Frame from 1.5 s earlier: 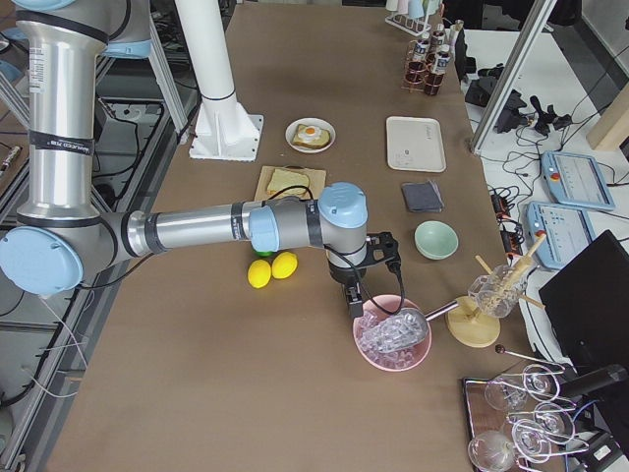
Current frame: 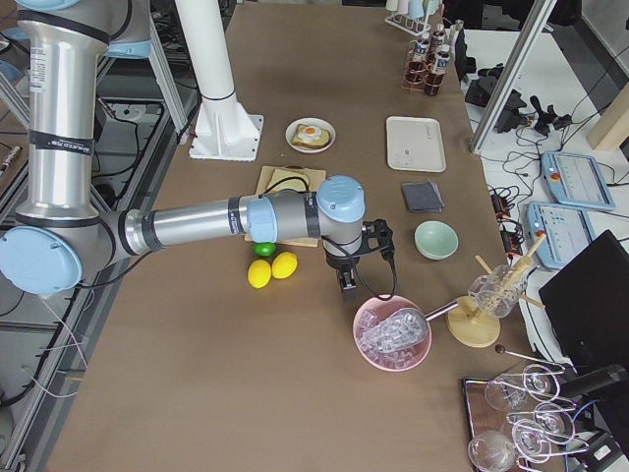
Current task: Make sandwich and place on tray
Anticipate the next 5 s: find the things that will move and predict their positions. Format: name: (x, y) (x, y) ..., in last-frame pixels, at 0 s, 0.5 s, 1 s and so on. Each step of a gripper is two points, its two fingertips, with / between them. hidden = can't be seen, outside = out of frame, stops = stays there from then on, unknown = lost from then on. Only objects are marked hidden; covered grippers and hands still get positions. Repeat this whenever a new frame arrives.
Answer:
plain bread slice: (288, 183) (288, 183) (288, 183) (288, 183) (288, 183) (288, 183) (293, 178) (303, 169) (310, 159) (315, 145) (318, 136)
robot's right gripper: (339, 264)/(347, 296) (337, 230)/(341, 260) (329, 196)/(327, 223) (315, 180)/(310, 204) (300, 176)/(294, 197) (294, 182)/(289, 201) (293, 184)/(289, 198) (297, 182)/(296, 184) (303, 155)/(303, 156) (306, 131)/(306, 132) (315, 125)/(315, 127)

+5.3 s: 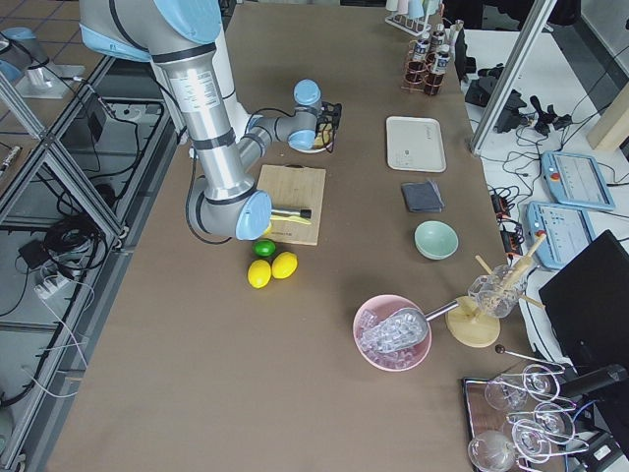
plain bread slice: (320, 137) (320, 136) (317, 134) (314, 132) (313, 131) (313, 131) (314, 130) (318, 129) (322, 128) (348, 128) (389, 130)
round white plate: (311, 135) (311, 135) (311, 135) (311, 135) (311, 135) (311, 135) (312, 134) (317, 133) (322, 132) (347, 132) (387, 134)
bread slice with fried egg: (311, 137) (311, 137) (311, 137) (311, 137) (311, 137) (311, 137) (312, 136) (316, 135) (321, 133) (347, 134) (388, 136)
robot's left gripper: outside/(340, 0) outside/(340, 3) (342, 28)/(342, 32) (325, 71)/(323, 76) (314, 101)/(312, 108) (313, 110)/(311, 115) (310, 115)/(308, 119) (308, 118)/(307, 120) (312, 117)/(312, 117) (341, 112)/(341, 112) (380, 117)/(381, 117)
robot's right gripper: (317, 129)/(317, 131) (320, 127)/(318, 136) (329, 121)/(324, 143) (347, 139)/(342, 162) (349, 155)/(344, 179) (348, 160)/(343, 184) (349, 163)/(344, 187) (348, 165)/(343, 189) (349, 164)/(344, 188) (349, 163)/(343, 188) (342, 170)/(338, 195)

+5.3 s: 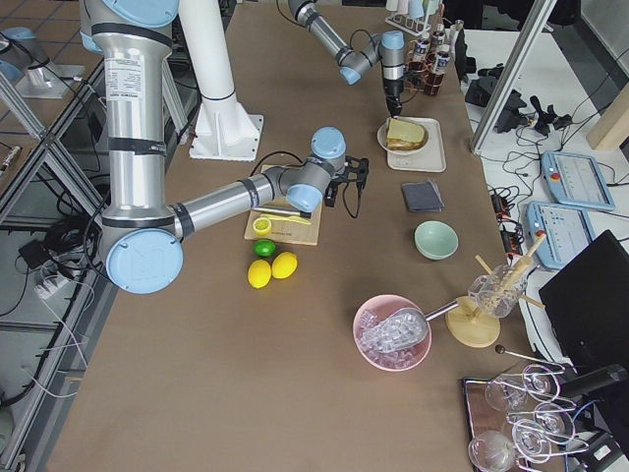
plain bread slice: (405, 132) (411, 134) (415, 135) stops
robot's left gripper: (392, 121)/(392, 121) (399, 122)/(399, 122) (401, 120)/(402, 122) (386, 106)/(392, 110) (365, 78)/(369, 80) (348, 54)/(349, 55) (348, 37)/(345, 40) (355, 14)/(349, 20) outside/(350, 4) outside outside
robot's right gripper: (336, 176)/(332, 201) (333, 180)/(329, 206) (333, 178)/(329, 204) (334, 178)/(330, 204) (331, 199)/(328, 226) (323, 237)/(322, 266) (323, 275)/(325, 307) (324, 290)/(329, 323) (321, 301)/(327, 334) stops

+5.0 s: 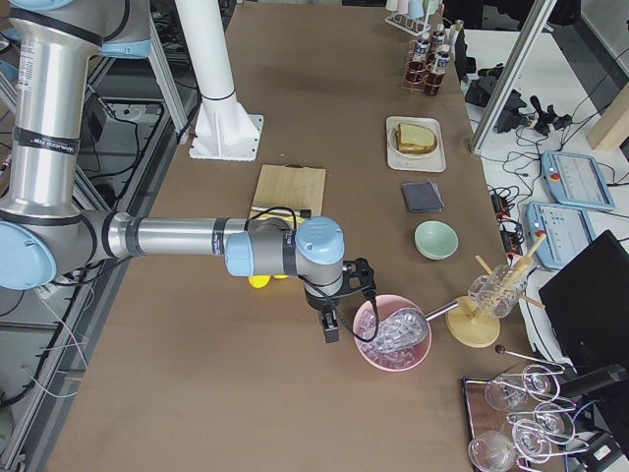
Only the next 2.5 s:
robot's right gripper: (321, 302)/(329, 336) (319, 300)/(327, 334) (320, 301)/(327, 336) (319, 297)/(325, 332) (317, 304)/(323, 340) (314, 312)/(319, 349)

